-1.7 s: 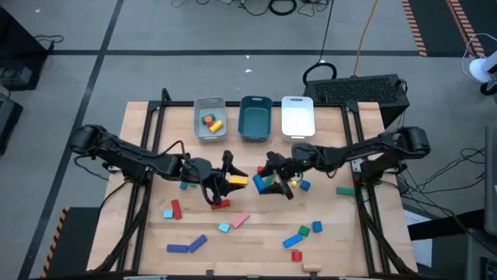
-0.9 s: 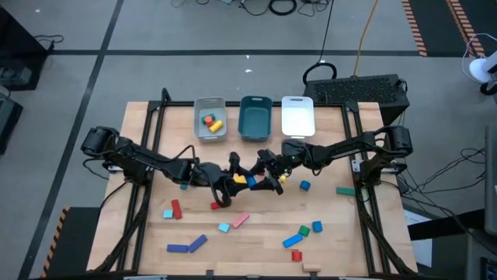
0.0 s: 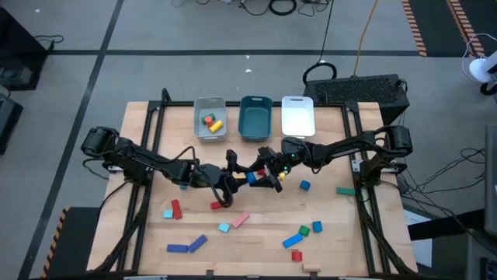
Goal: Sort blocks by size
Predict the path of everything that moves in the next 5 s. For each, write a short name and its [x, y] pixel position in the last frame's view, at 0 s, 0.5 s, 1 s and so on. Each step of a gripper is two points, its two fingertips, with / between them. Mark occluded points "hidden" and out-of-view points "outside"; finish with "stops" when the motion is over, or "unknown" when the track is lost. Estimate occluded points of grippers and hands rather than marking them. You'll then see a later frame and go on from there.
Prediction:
blue cylinder block: [251, 177] [251, 171] [244, 158] [231, 141] [219, 125] hidden hidden hidden hidden hidden hidden
robot's left gripper: [253, 170]/[253, 178] [254, 166]/[254, 174] [251, 158]/[252, 166] [237, 141]/[240, 148] [214, 120]/[219, 126] [206, 117]/[211, 122] [205, 123]/[210, 128] [203, 122]/[209, 129] [204, 117]/[210, 127] [210, 118]/[216, 129] [236, 147]/[239, 160]
robot's right gripper: [249, 186]/[246, 173] [250, 185]/[246, 173] [256, 182]/[253, 169] [269, 174]/[270, 159] [273, 172]/[276, 157] [276, 171]/[279, 156] [279, 171]/[283, 157] [279, 172]/[284, 158] [285, 174]/[288, 159] [287, 175]/[292, 161] [293, 200]/[295, 185]

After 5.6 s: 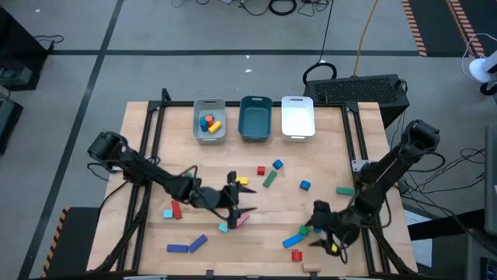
natural wood cylinder block: [312, 268] [312, 268] [312, 268] [312, 268] [312, 268] [309, 263] [294, 243] [281, 225] [275, 218] [269, 212] [270, 208]
robot's left gripper: [257, 194]/[258, 209] [259, 202]/[261, 217] [262, 205]/[264, 220] [261, 205]/[264, 220] [261, 205]/[264, 219] [259, 205]/[261, 219] [264, 209]/[265, 224] [267, 207]/[267, 222] [269, 206]/[268, 221] [269, 207]/[268, 219] [269, 205]/[269, 213]
robot's right gripper: [309, 247]/[305, 229] [311, 268]/[308, 249] [311, 275]/[309, 255] [311, 278]/[310, 258] [310, 274]/[310, 259] [310, 262]/[310, 256] [299, 240]/[300, 233] [277, 222]/[278, 215] [269, 213]/[270, 207] stops

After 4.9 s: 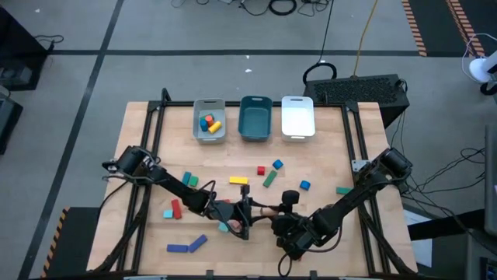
natural wood cylinder block: [269, 212] [267, 190] [252, 159] hidden hidden hidden hidden hidden hidden hidden hidden
robot's left gripper: [269, 207]/[269, 215] [269, 188]/[270, 195] [242, 147]/[246, 153] [213, 125]/[217, 130] [204, 121]/[208, 126] [202, 122]/[207, 126] [202, 120]/[208, 126] [202, 120]/[208, 126] [208, 114]/[213, 121] [218, 119]/[222, 126] [236, 127]/[238, 136]
robot's right gripper: [268, 214]/[269, 207] [280, 200]/[288, 184] [291, 185]/[300, 170] [278, 180]/[286, 167] [270, 174]/[272, 158] [270, 176]/[269, 160] [278, 177]/[277, 161] [271, 163]/[270, 149] [271, 155]/[274, 141] [301, 167]/[304, 154] [329, 186]/[332, 172]

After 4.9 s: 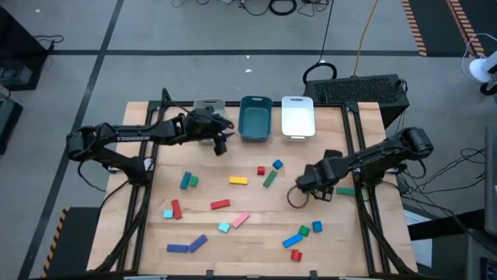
long teal-green block: [346, 191] hidden hidden hidden hidden [346, 191] [346, 194] [316, 177] [286, 160] [272, 153] [266, 151]
robot's left gripper: [232, 125]/[235, 134] [243, 127]/[244, 137] [255, 140]/[255, 149] [258, 142]/[258, 152] [257, 143]/[258, 152] [258, 142]/[258, 151] [258, 142]/[258, 152] [258, 144]/[258, 154] [262, 152]/[261, 162] [263, 145]/[262, 161] [263, 145]/[261, 160]
robot's right gripper: [327, 182]/[330, 169] [333, 195]/[339, 182] [336, 200]/[341, 187] [337, 200]/[341, 187] [338, 199]/[343, 186] [339, 194]/[342, 184] [337, 194]/[339, 190] [310, 189]/[312, 186] [278, 158]/[280, 155] [264, 152]/[266, 149] [259, 150]/[260, 146]

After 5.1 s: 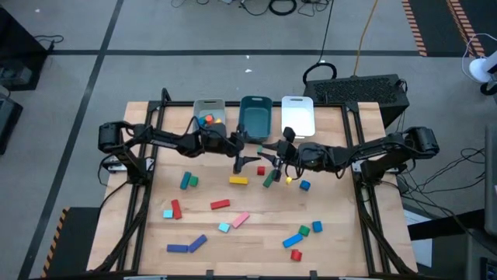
long teal-green block: [265, 151] [254, 137] [246, 124] [251, 110] [256, 116] [256, 122] stops
robot's left gripper: [262, 145]/[262, 159] [262, 150]/[262, 155] [249, 117]/[251, 121] [250, 113]/[252, 117] [253, 117]/[255, 121] [253, 117]/[255, 123] [251, 115]/[252, 122] [246, 132]/[245, 139] [245, 155]/[244, 162] [249, 166]/[248, 174] [250, 168]/[249, 175]
robot's right gripper: [258, 150]/[260, 146] [258, 150]/[260, 146] [269, 136]/[276, 129] [270, 137]/[276, 130] [271, 139]/[278, 132] [273, 151]/[279, 144] [273, 167]/[275, 157] [272, 175]/[272, 165] [272, 177]/[271, 168] [272, 181]/[270, 173] [271, 177]/[270, 173]

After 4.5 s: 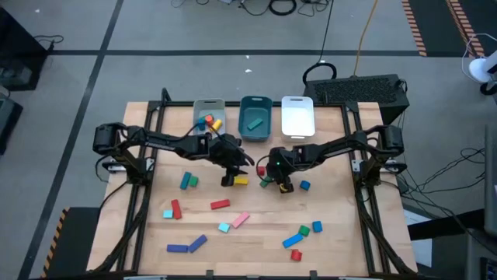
long green block: [267, 180] [265, 178] [263, 175] [259, 172] [259, 170] [258, 162] [260, 138] [261, 122] [260, 127] [258, 123] [257, 118]
robot's left gripper: [249, 166]/[248, 174] [250, 168]/[249, 175] [256, 168]/[254, 177] [257, 165]/[254, 178] [258, 164]/[257, 172] [258, 161]/[257, 167] [256, 133]/[256, 138] [257, 120]/[258, 126] [254, 131]/[254, 137] [252, 114]/[253, 119] [253, 115]/[254, 120]
robot's right gripper: [272, 181]/[270, 173] [271, 177]/[270, 173] [269, 175]/[269, 172] [266, 172]/[266, 168] [265, 172]/[266, 168] [265, 172]/[267, 165] [265, 175]/[269, 168] stops

